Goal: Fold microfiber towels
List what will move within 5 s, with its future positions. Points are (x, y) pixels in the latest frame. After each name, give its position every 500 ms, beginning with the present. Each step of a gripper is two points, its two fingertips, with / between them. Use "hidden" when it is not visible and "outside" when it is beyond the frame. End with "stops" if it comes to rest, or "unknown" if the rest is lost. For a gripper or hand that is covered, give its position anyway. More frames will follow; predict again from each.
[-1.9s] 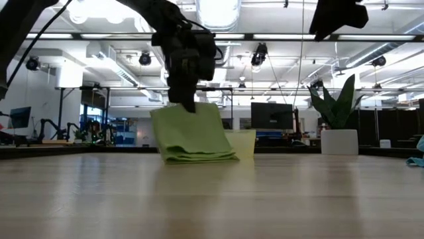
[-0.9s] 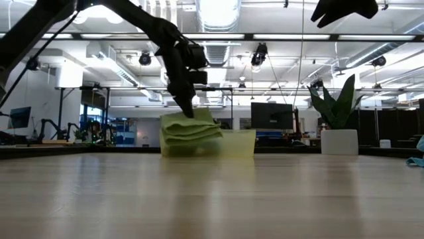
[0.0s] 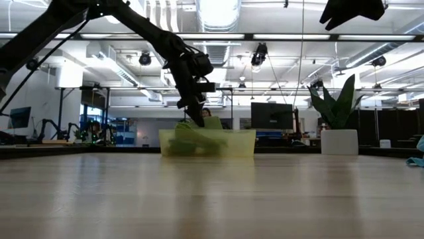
blue microfiber towel: (419, 155) (419, 155) (419, 155) (419, 155) (419, 155) (419, 155) (418, 156) (407, 158) (364, 156) stops
robot's left gripper: (202, 125)/(202, 125) (204, 123)/(204, 124) (201, 119)/(201, 121) (203, 115)/(205, 114) (197, 101)/(199, 99) (197, 56)/(200, 50) (201, 42)/(205, 33) (198, 25)/(202, 14) (186, 27)/(188, 17) (183, 42)/(186, 33) (172, 40)/(173, 34)
robot's right gripper: (321, 24)/(325, 30) (321, 24)/(325, 30) (321, 26)/(326, 32) (325, 41)/(331, 46) (346, 68)/(355, 71) (410, 115)/outside (423, 143)/outside (421, 169)/outside (251, 81)/(270, 99) (307, 140)/(330, 144) (308, 143)/(333, 144)

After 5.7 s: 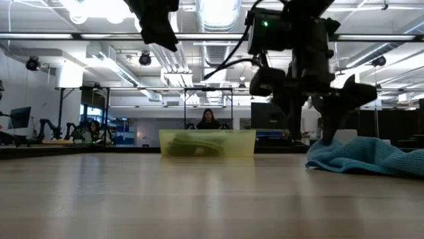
blue microfiber towel: (368, 157) (366, 157) (364, 157) (364, 157) (364, 157) (338, 146) (270, 119) (255, 115) (285, 127) (283, 125) (299, 142)
robot's left gripper: (175, 49)/(176, 43) (171, 48)/(173, 41) (164, 37)/(168, 27) (166, 34)/(169, 23) (173, 30)/(174, 20) (175, 28)/(176, 19) (176, 24)/(177, 14) (187, 19)/(188, 7) (195, 34)/(196, 23) (202, 41)/(203, 29) (216, 70)/(218, 58)
robot's right gripper: (299, 142)/(327, 145) (275, 138)/(278, 140) (280, 126)/(281, 126) (302, 136)/(303, 137) (318, 144)/(310, 149) (327, 158)/(325, 160) (247, 64)/(247, 64) (261, 25)/(261, 25) (338, 97)/(338, 97) (301, 67)/(301, 67) (359, 91)/(364, 97)

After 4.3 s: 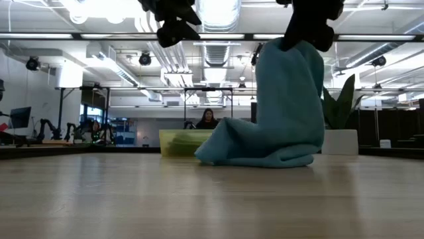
blue microfiber towel: (276, 118) (292, 135) (308, 152) stops
robot's left gripper: (197, 37)/(198, 25) (210, 59)/(211, 47) (227, 66)/(228, 53) (223, 46)/(224, 32) (210, 70)/(211, 58) (180, 68)/(180, 56) (174, 46)/(174, 34) (173, 46)/(174, 34) (173, 45)/(175, 33) (211, 36)/(214, 21) (266, 53)/(268, 38)
robot's right gripper: (282, 54)/(282, 54) (360, 108)/(361, 109) (349, 68)/(367, 83) (355, 113)/(384, 132) (322, 115)/(342, 130) (280, 116)/(291, 126) (277, 125)/(277, 135) (294, 110)/(296, 130) (268, 79)/(268, 90) (298, 70)/(302, 79) (327, 28)/(333, 37)

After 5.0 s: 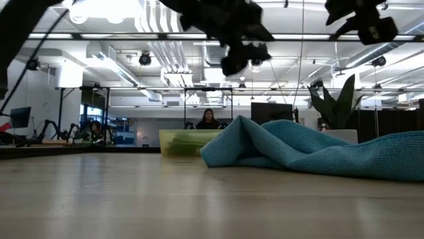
blue microfiber towel: (307, 150) (307, 150) (307, 151) (303, 151) (303, 150) (285, 144) (215, 114) (215, 90) (195, 90) (189, 84) (211, 81)
robot's left gripper: (266, 53)/(268, 38) (273, 120)/(276, 109) (273, 142)/(278, 131) (263, 141)/(267, 126) (264, 140)/(268, 125) (263, 117)/(264, 115) (240, 28)/(240, 28) outside outside outside outside
robot's right gripper: (327, 28)/(333, 37) (345, 17)/(349, 29) (354, 13)/(358, 27) (354, 10)/(358, 24) (349, 21)/(353, 33) (371, 13)/(374, 28) (319, 3)/(320, 16) outside outside outside/(185, 5) outside

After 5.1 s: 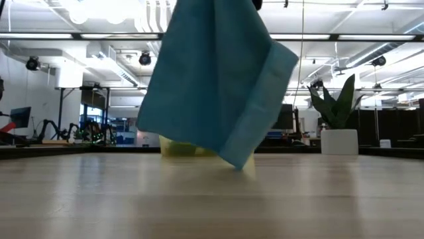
blue microfiber towel: (217, 81) (239, 74) (253, 70) (250, 70) (250, 70) (250, 70) (249, 71) (248, 72) (210, 98) (167, 102) (146, 82)
robot's right gripper: outside outside outside outside outside outside (221, 1)/(221, 1) (221, 1)/(221, 1) outside outside outside

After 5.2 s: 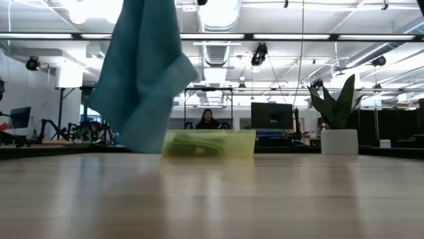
blue microfiber towel: (142, 73) (118, 83) (73, 89) (125, 74) (130, 66) (116, 62) (117, 60) (89, 50) (85, 46) (100, 51) (109, 54)
robot's right gripper: outside outside outside outside outside outside (166, 20)/(169, 32) (166, 15)/(166, 16) (166, 16)/(166, 17) (156, 1)/(159, 18) (161, 21)/(163, 31)

